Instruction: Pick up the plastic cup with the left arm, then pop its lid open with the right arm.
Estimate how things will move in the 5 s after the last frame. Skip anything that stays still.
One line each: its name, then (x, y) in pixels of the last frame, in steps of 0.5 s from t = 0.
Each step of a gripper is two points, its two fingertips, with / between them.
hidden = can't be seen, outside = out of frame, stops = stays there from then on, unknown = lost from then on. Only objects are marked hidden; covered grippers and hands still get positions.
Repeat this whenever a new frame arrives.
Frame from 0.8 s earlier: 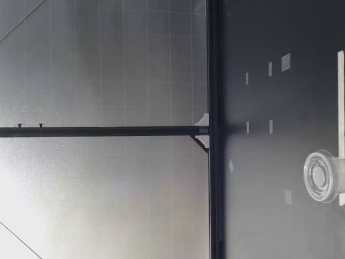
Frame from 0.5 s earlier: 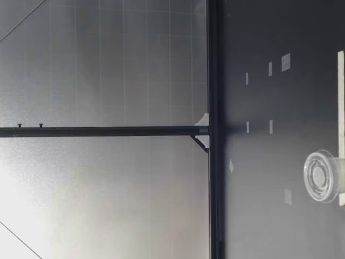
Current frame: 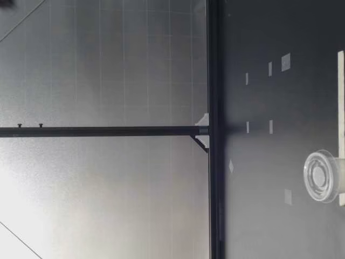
clear plastic cup with lid: (326, 176) (326, 176) (326, 176) (326, 176) (326, 176) (326, 176) (326, 176) (325, 178) (328, 176) (330, 173) (231, 176)
left gripper: outside (129, 250)/(136, 254) (168, 246)/(175, 255) (244, 222)/(259, 231) (287, 210)/(309, 219) (316, 204)/(342, 211) (322, 197)/(344, 202) (322, 193)/(344, 198) (325, 184)/(344, 192) (326, 178)/(344, 186) (237, 182)/(248, 186)
right gripper: outside (163, 106)/(166, 103) (222, 136)/(223, 132) (262, 153)/(263, 150) (284, 161)/(285, 157) (302, 167)/(302, 162) (313, 165)/(312, 162) (322, 162)/(319, 159) (332, 156)/(328, 153) (335, 153)/(331, 151) (245, 129)/(261, 124)

